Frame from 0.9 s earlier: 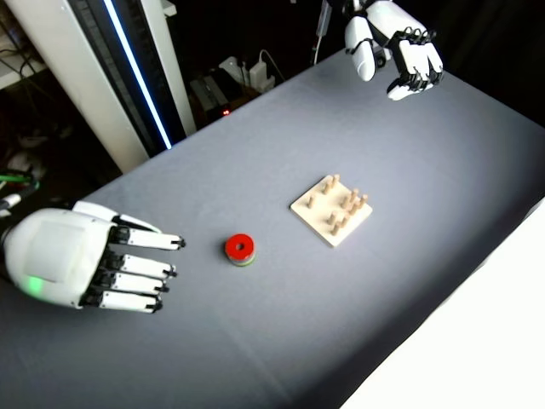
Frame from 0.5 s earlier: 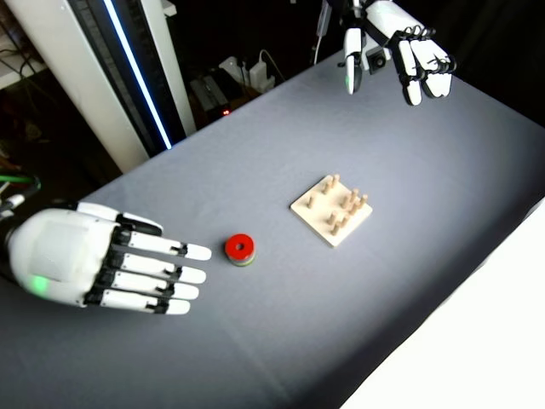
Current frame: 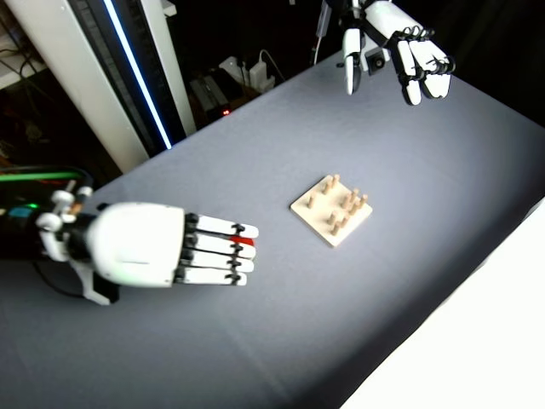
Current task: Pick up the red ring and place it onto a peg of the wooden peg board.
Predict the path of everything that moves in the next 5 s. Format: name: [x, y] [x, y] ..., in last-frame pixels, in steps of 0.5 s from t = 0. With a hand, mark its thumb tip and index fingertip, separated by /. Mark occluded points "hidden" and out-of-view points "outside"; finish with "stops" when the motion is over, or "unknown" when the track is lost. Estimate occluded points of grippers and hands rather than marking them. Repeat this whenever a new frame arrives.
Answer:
left robot hand: [199, 232]/[257, 232] [224, 239]/[276, 235] [227, 241]/[269, 237] [229, 242]/[261, 239] [237, 238]/[261, 235] [266, 211]/[290, 206] [292, 187]/[315, 181] [303, 181]/[325, 174] [307, 187]/[329, 181] [308, 185]/[330, 178] [309, 183]/[332, 176]

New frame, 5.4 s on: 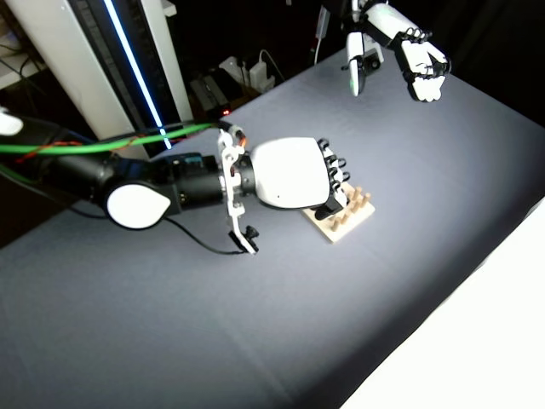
left robot hand: [310, 181]/[333, 174] [310, 181]/[333, 174] [310, 181]/[340, 169] [310, 179]/[348, 163] [312, 176]/[364, 157] [316, 170]/[372, 145] [316, 163]/[372, 133] [314, 175]/[368, 151] [316, 187]/[370, 170] [329, 185]/[386, 167] [337, 175]/[394, 157]
right robot hand: [355, 95]/[422, 100] [355, 94]/[421, 99] [355, 95]/[420, 100] [354, 96]/[420, 101] [354, 96]/[418, 102] [353, 97]/[415, 104] [353, 98]/[412, 105] [352, 98]/[409, 106] [351, 99]/[408, 107] stops

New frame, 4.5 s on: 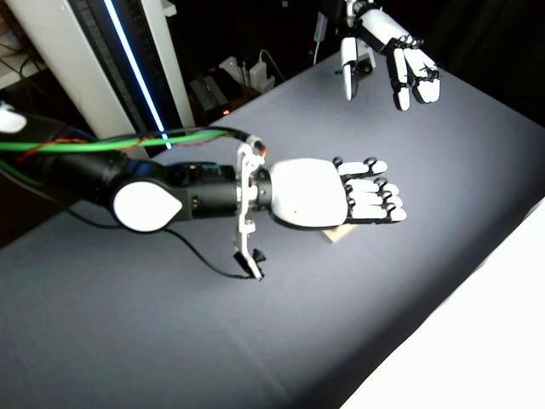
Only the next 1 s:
left robot hand: [329, 185]/[386, 167] [337, 175]/[394, 157] [261, 166]/[329, 165]
right robot hand: [348, 100]/[404, 109] [349, 100]/[405, 109] [347, 79]/[422, 71]

